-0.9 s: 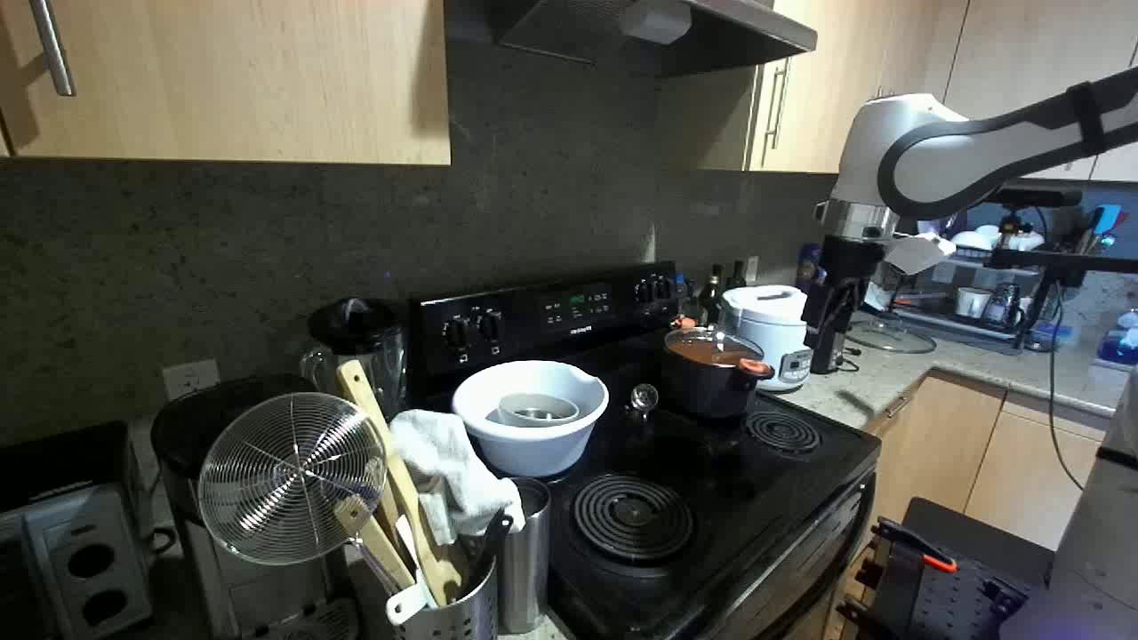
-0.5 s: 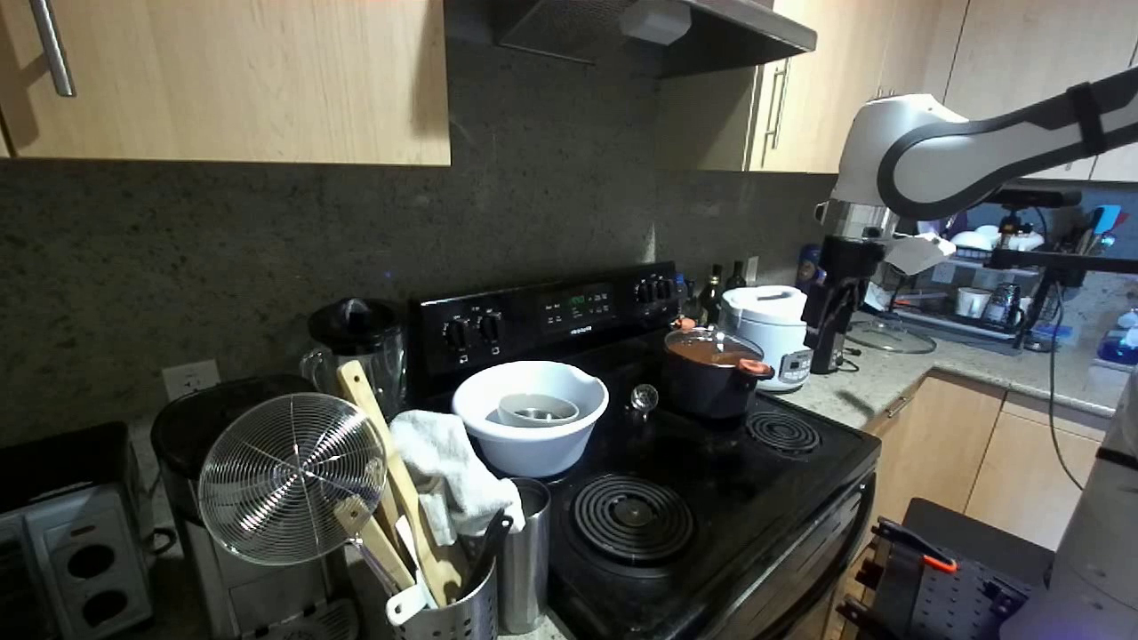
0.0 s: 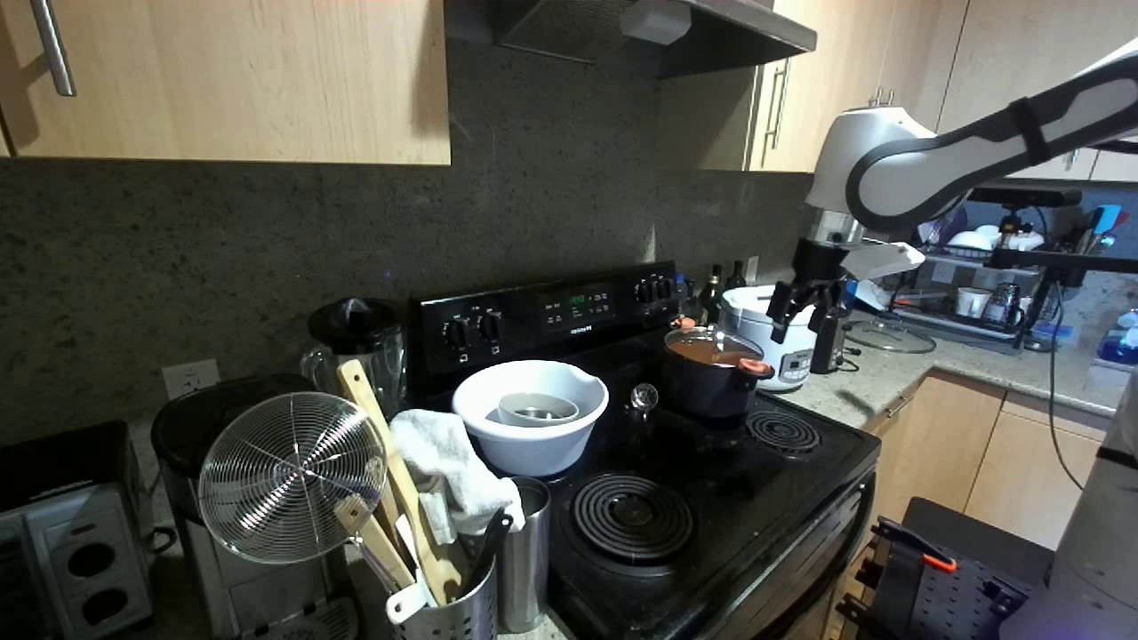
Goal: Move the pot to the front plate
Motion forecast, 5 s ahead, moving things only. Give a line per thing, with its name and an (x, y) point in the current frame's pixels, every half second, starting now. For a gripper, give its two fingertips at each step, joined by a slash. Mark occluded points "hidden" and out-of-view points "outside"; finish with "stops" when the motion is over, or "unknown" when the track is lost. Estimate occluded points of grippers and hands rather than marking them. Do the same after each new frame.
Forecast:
gripper: (810, 330)/(778, 341) (756, 324)/(715, 326) (739, 323)/(699, 321) (746, 340)/(707, 336) (736, 341)/(720, 339) (723, 340)/(716, 339) (717, 340)/(711, 339) (709, 343)/(703, 342) (717, 335)/(711, 334) (724, 321)/(718, 320) (736, 319)/(730, 318)

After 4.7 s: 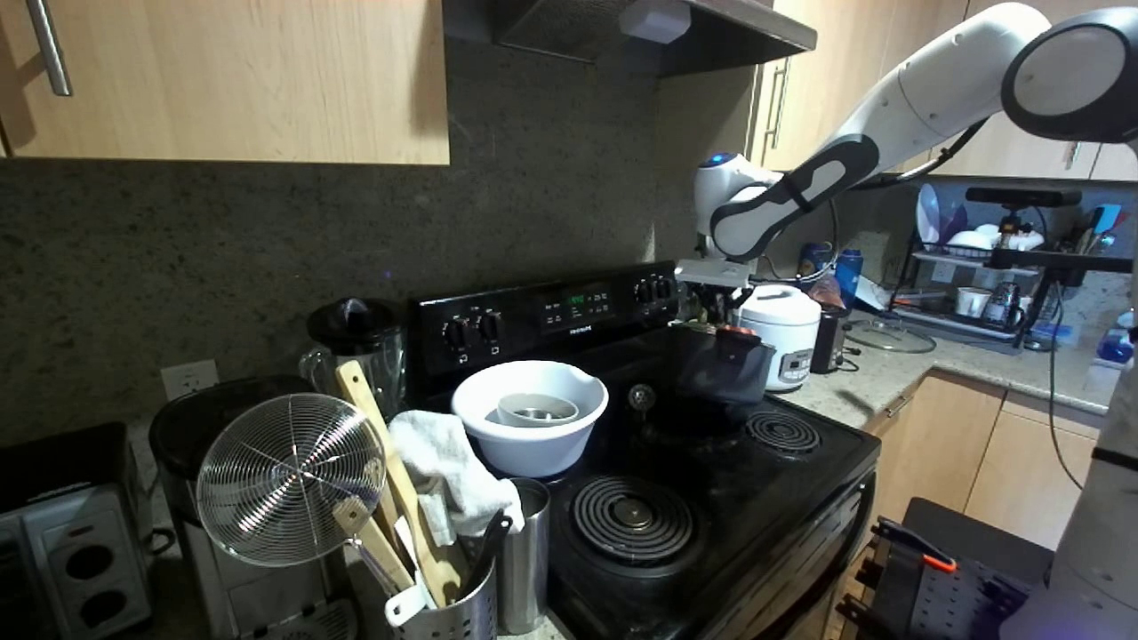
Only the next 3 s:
black pot with orange handles: (718, 359) (738, 366) (757, 374) (772, 381) (777, 389) (774, 395) (772, 396)
gripper: (726, 319)/(720, 318) (743, 322)/(737, 321) (765, 326)/(758, 325) (780, 335)/(774, 334) (782, 341)/(775, 340) (784, 338)/(762, 336) (790, 326)/(747, 322)

